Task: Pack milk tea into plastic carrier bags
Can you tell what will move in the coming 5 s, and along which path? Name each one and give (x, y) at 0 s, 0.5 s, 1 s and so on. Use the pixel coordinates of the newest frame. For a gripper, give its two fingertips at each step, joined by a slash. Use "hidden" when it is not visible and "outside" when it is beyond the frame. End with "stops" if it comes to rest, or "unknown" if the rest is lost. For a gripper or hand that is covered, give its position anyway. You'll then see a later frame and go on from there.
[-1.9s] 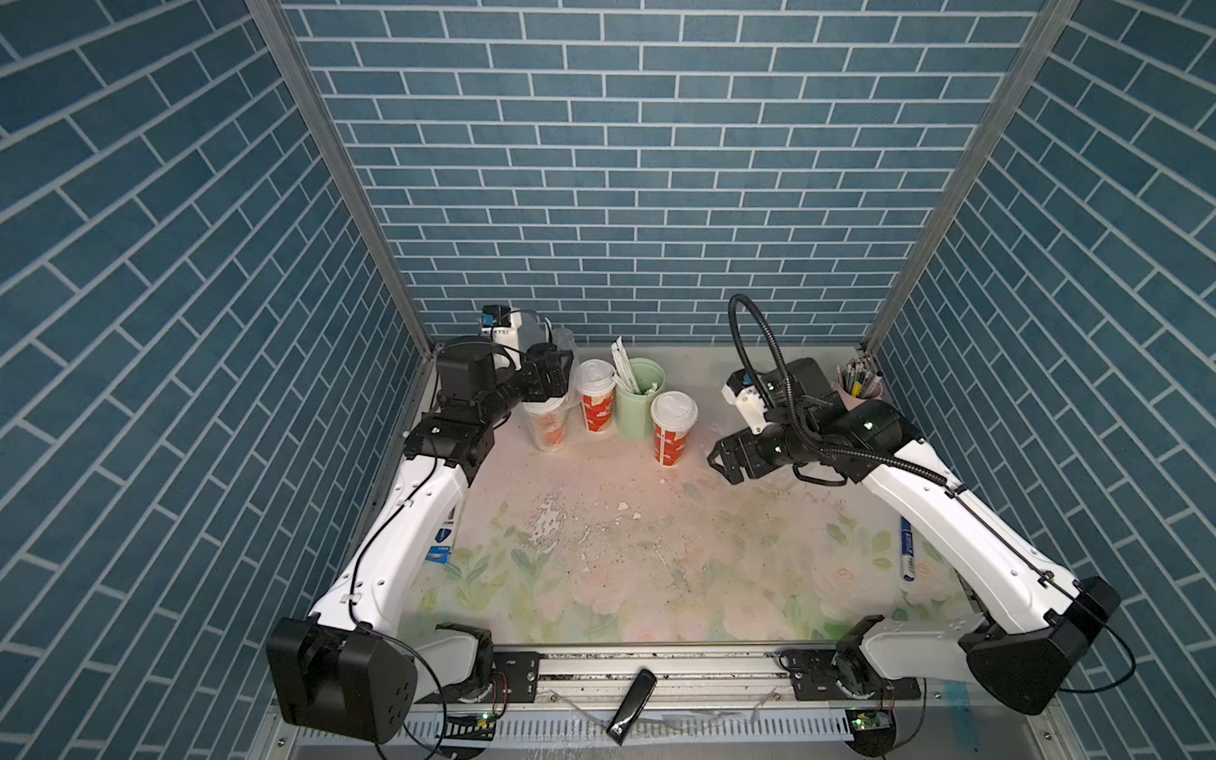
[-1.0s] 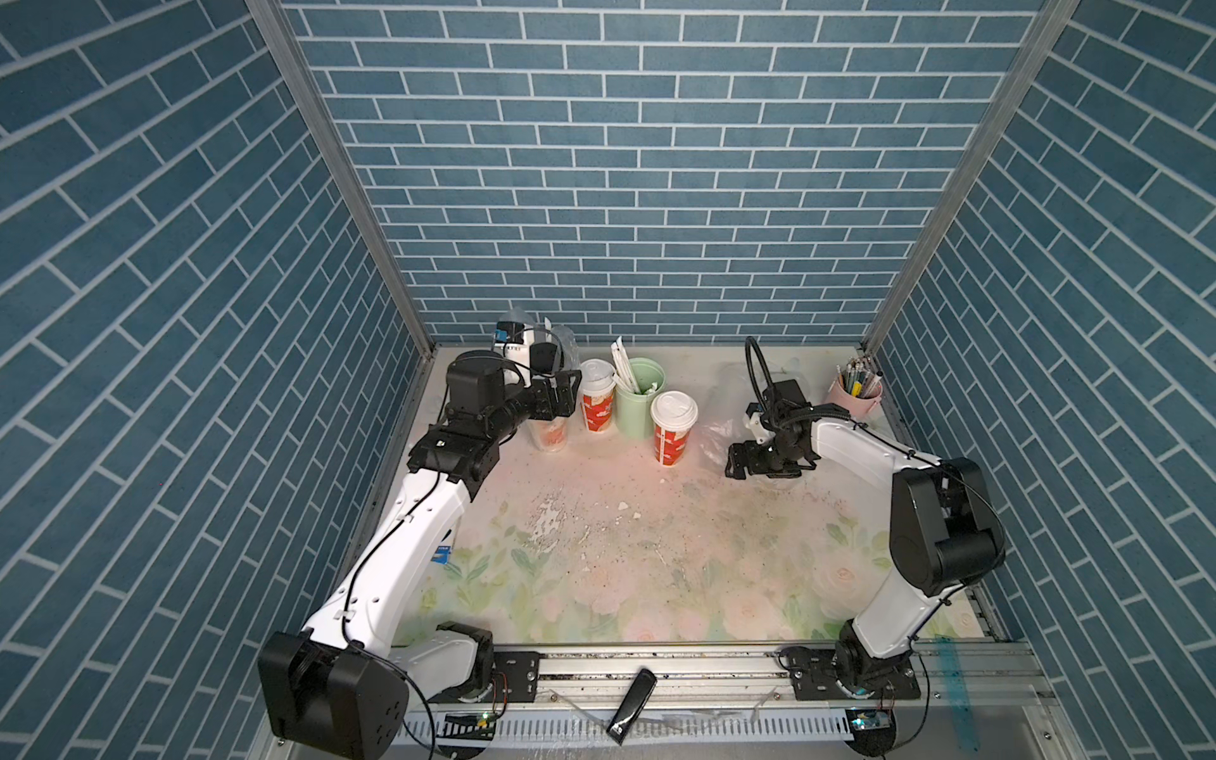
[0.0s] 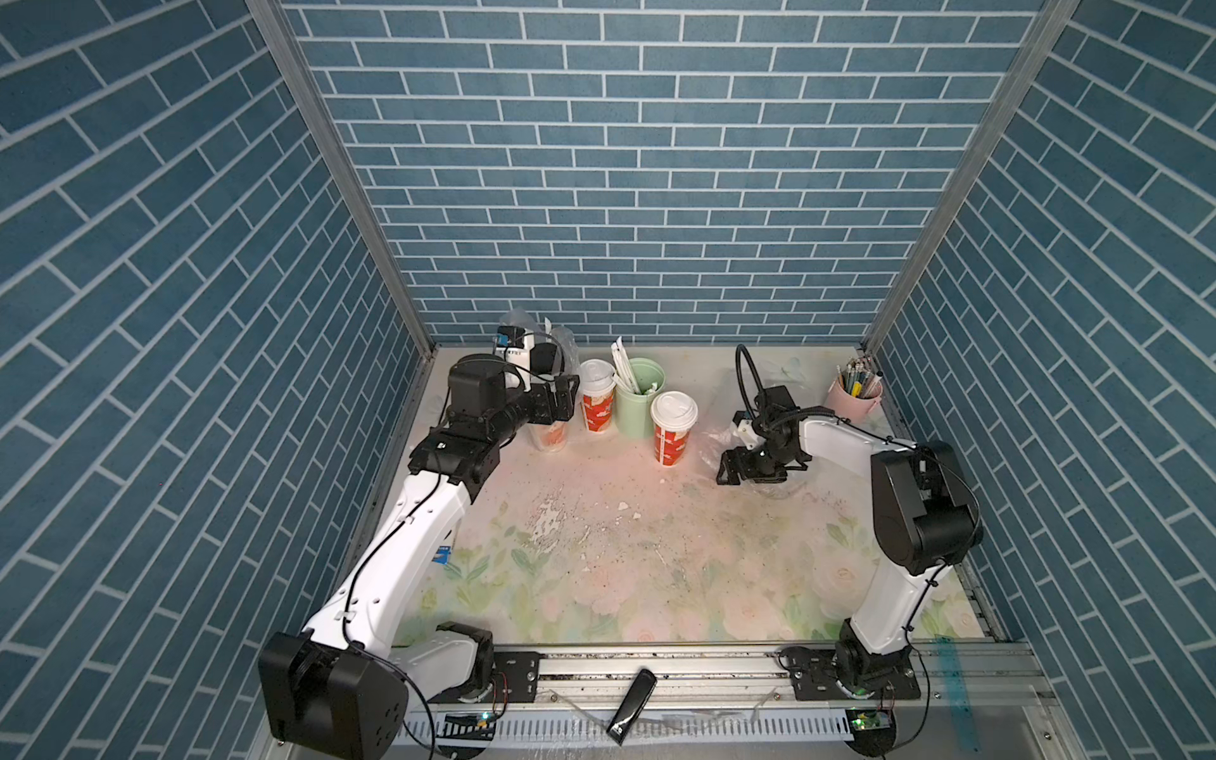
clear plastic carrier bag: (751, 452) (750, 470) (747, 480) (748, 483) (738, 480) (712, 476) (703, 478) (693, 476) (682, 466) (667, 475) (625, 509)
robot's left gripper: (532, 376)/(578, 379) (530, 380)/(576, 383) (528, 380)/(575, 383) (543, 390)/(588, 397) (597, 450)/(637, 468) (624, 466)/(662, 479) (644, 465)/(676, 474) (653, 467)/(673, 472) (657, 469)/(661, 470) (637, 468)/(637, 469) (629, 474)/(630, 475)
robot's right gripper: (718, 482)/(748, 481) (719, 494)/(737, 492) (730, 496)/(731, 496) (746, 475)/(747, 475) (721, 460)/(722, 460) (685, 456)/(685, 456) (675, 452)/(676, 452) (676, 451)/(677, 450) (679, 448)/(679, 448) (693, 464)/(693, 464) (672, 487)/(676, 487)

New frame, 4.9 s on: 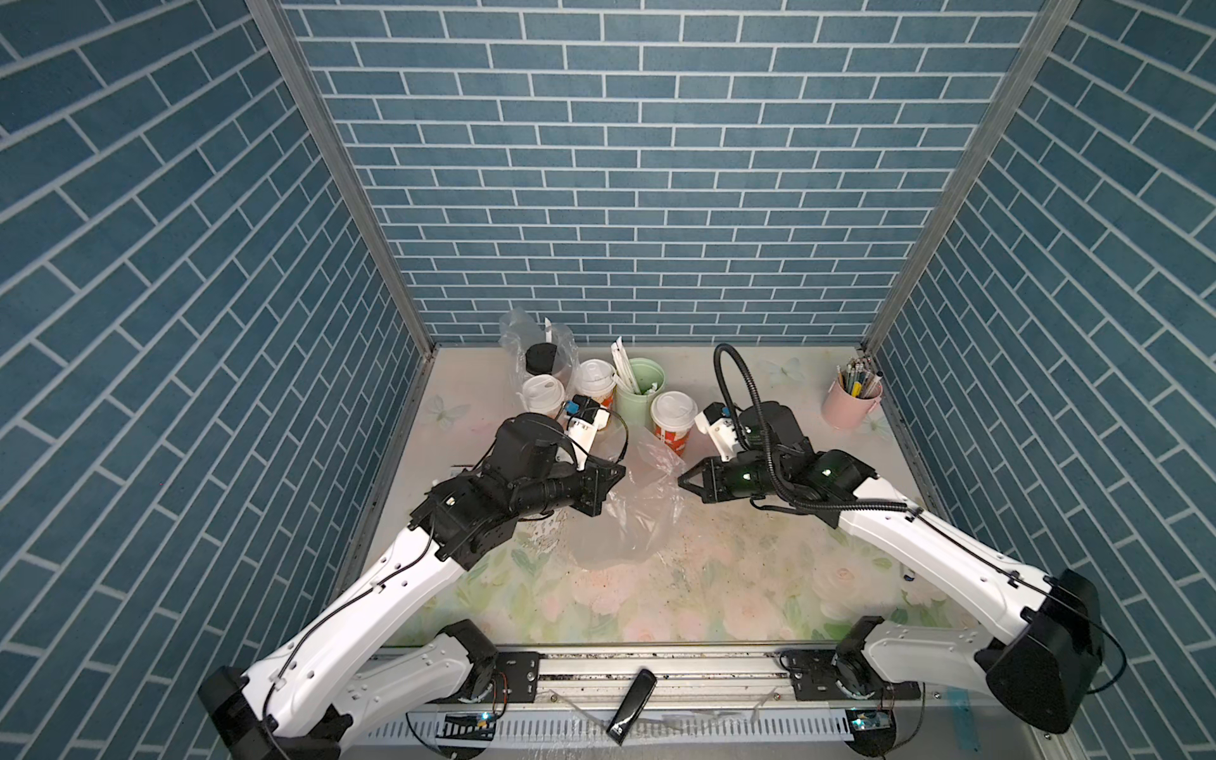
clear plastic carrier bag: (627, 505) (619, 523) stops
robot's right gripper: (679, 482)/(680, 482) (659, 481)/(686, 479) (690, 434)/(722, 429) (675, 408)/(709, 397) (660, 407)/(692, 394) (660, 413)/(692, 398) (659, 409)/(693, 393) (658, 412)/(691, 396) (659, 412)/(688, 398) stops

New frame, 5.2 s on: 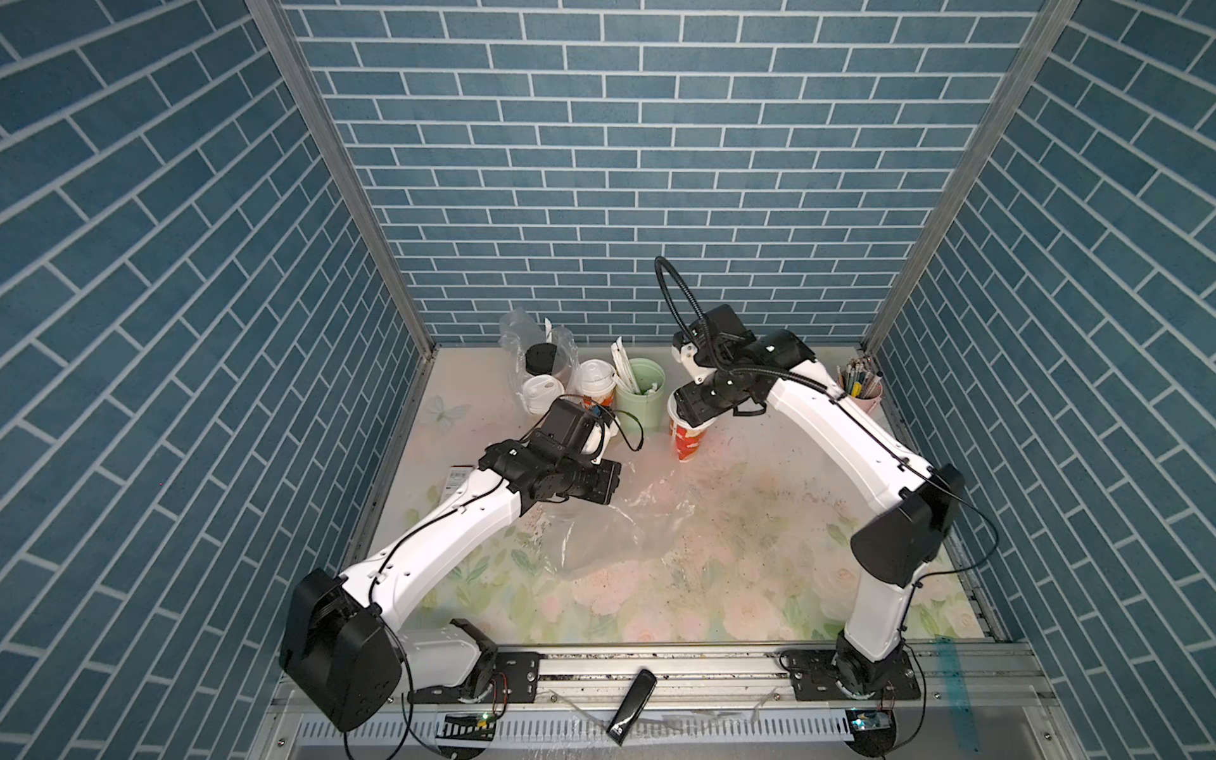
clear plastic carrier bag: (616, 528) (616, 517) (608, 514) (607, 508) (612, 490) (618, 471) (610, 468) (602, 471) (597, 481) (611, 501) (629, 532)
red milk tea cup with white lid: (688, 426) (701, 412) (675, 449) (660, 462) (644, 473) (626, 479) (610, 478) (599, 483) (593, 490) (613, 512) (633, 545)
robot's left gripper: (617, 483)/(618, 483) (627, 468)/(628, 468) (634, 450)/(635, 450) (629, 444)/(630, 444) (627, 437)/(628, 437) (628, 431)/(629, 431) (627, 421)/(627, 421) (616, 412)/(617, 412) (614, 414)/(614, 414) (611, 421)/(612, 420) (618, 454)/(618, 453)
robot's right gripper: (682, 412)/(710, 397) (711, 408)/(742, 395) (695, 443)/(720, 437) (688, 449)/(710, 445) (674, 452)/(693, 451) (651, 460)/(672, 457) (630, 459)/(650, 452) (621, 472)/(641, 459) (610, 480)/(630, 466) (620, 501)/(643, 481) (633, 546)/(656, 519)

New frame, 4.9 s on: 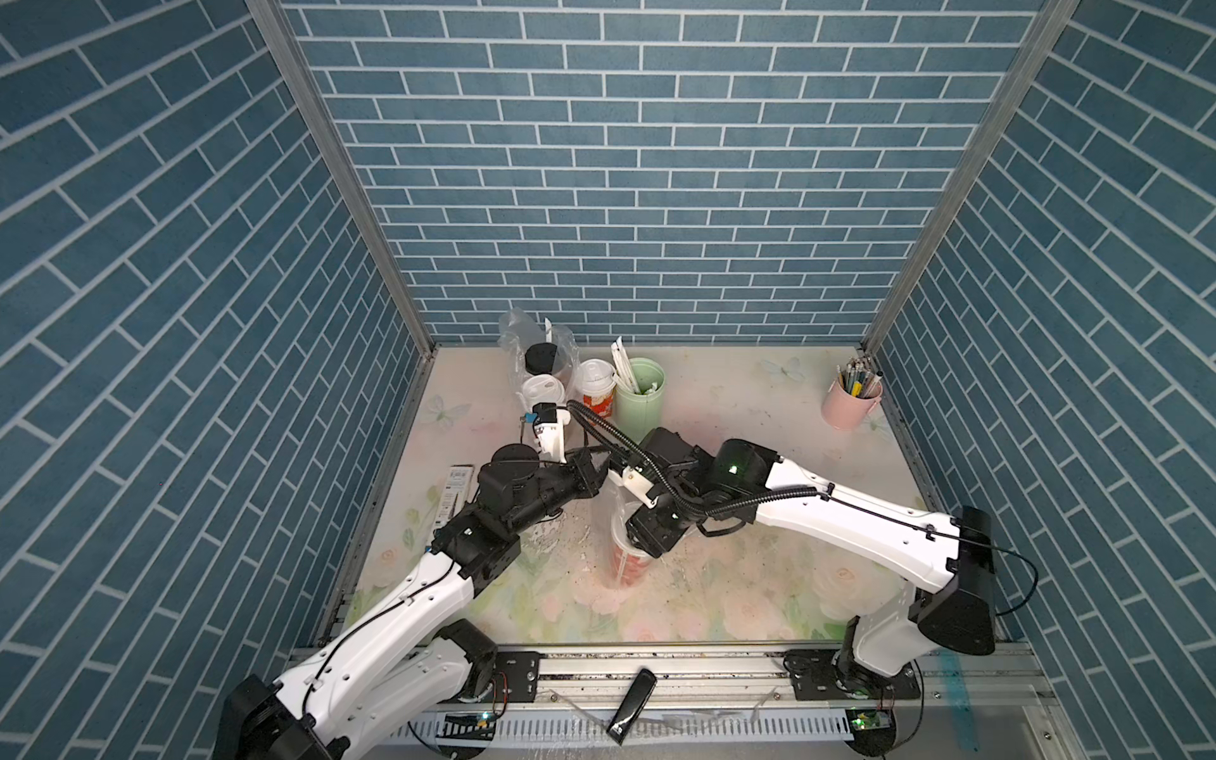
robot's left gripper: (618, 448)/(619, 448) (611, 464)/(611, 464) (603, 475)/(604, 475) (586, 478)/(586, 478) (577, 488)/(578, 488) stops
robot's right gripper: (632, 542)/(655, 516) (629, 547)/(656, 513) (618, 503)/(649, 464) (602, 387)/(636, 363) (592, 381)/(624, 357) (579, 378)/(610, 353) (578, 380)/(608, 356) (577, 381)/(604, 359) (579, 378)/(601, 361) (581, 376)/(603, 359) (582, 365)/(604, 347)

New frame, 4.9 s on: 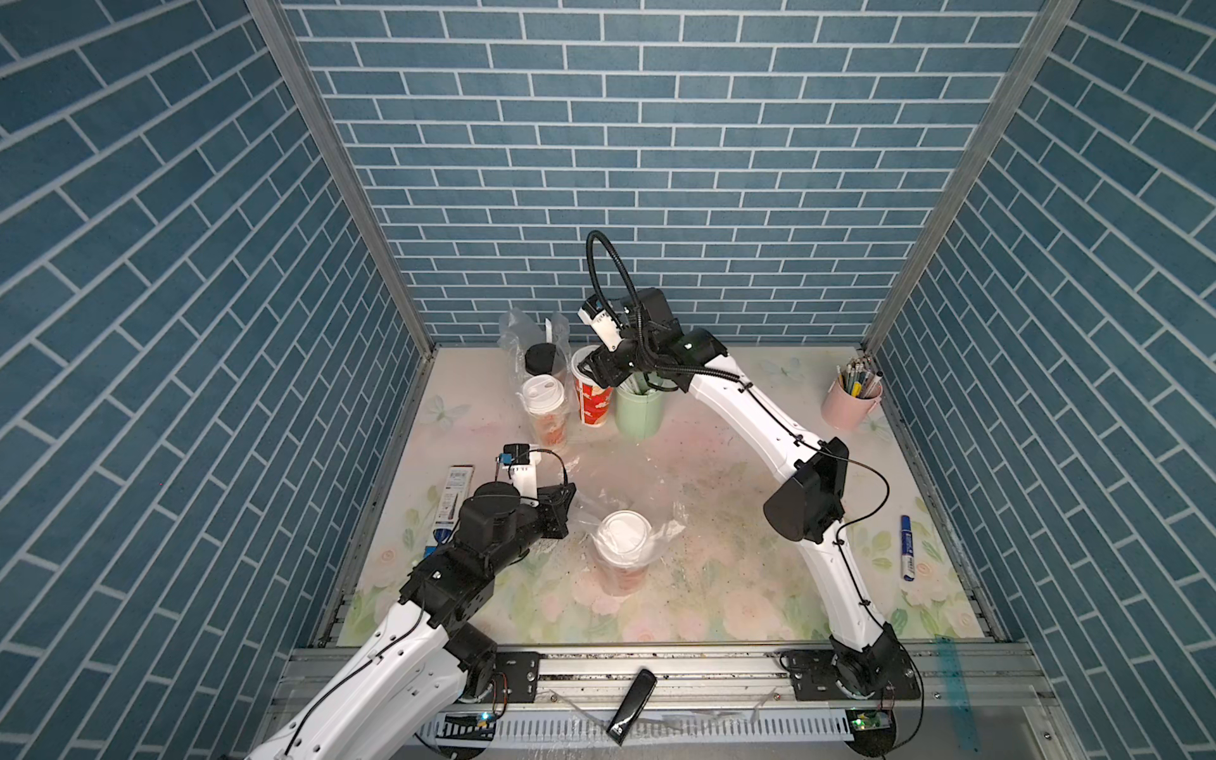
red milk tea cup with white lid: (593, 386) (608, 410) (635, 443) (664, 442) (678, 457) (686, 464) stops
robot's right gripper: (581, 366)/(603, 348) (596, 388)/(618, 369) (621, 426)/(642, 406) (652, 428)/(677, 409) (667, 442)/(697, 425) (666, 439)/(704, 418) (673, 451)/(711, 427) (680, 461)/(720, 438) (673, 458)/(710, 438) stops

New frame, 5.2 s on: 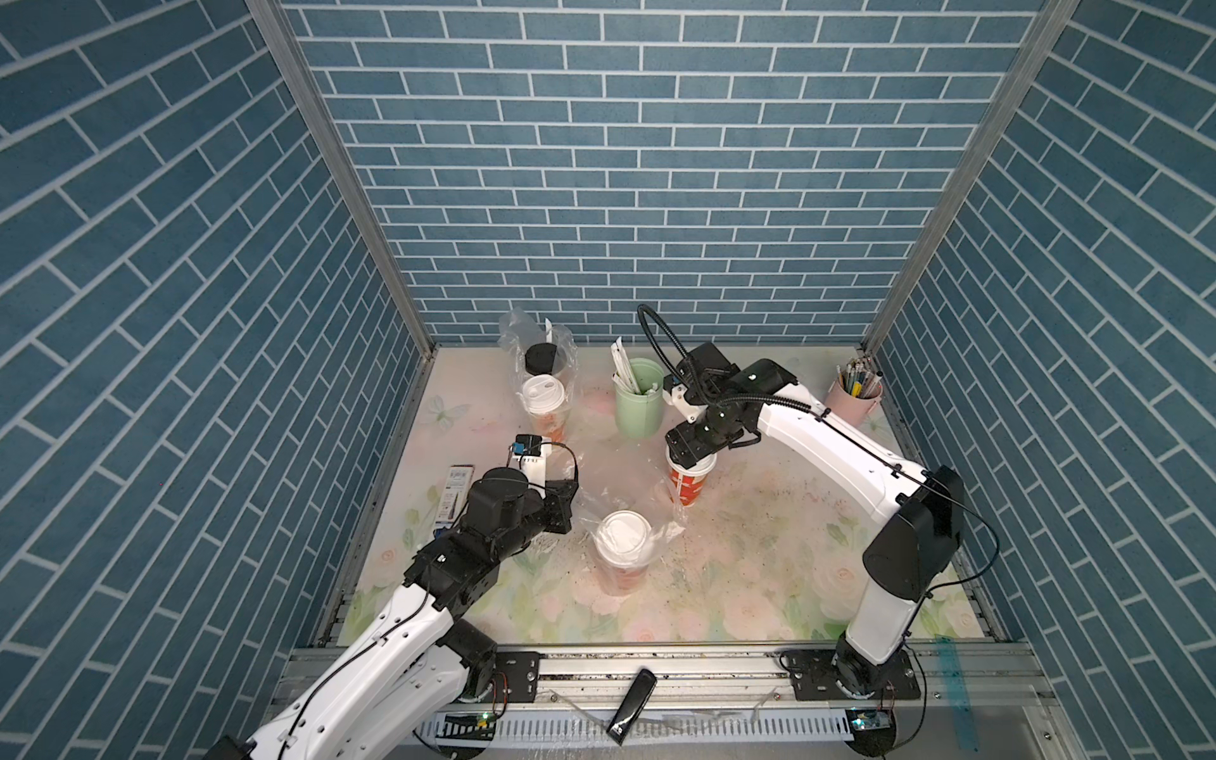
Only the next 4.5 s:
red milk tea cup with white lid: (690, 469) (693, 441) (697, 412) (653, 396) (635, 426) (631, 453) (625, 471) (622, 486) (622, 496) (618, 496)
robot's right gripper: (674, 459)/(705, 440) (679, 458)/(707, 441) (697, 412)/(727, 394) (674, 380)/(701, 358) (649, 423)/(671, 399) (630, 441)/(652, 414) (620, 463)/(641, 436) (612, 476)/(632, 449) (609, 490)/(634, 458) (612, 464)/(641, 428)

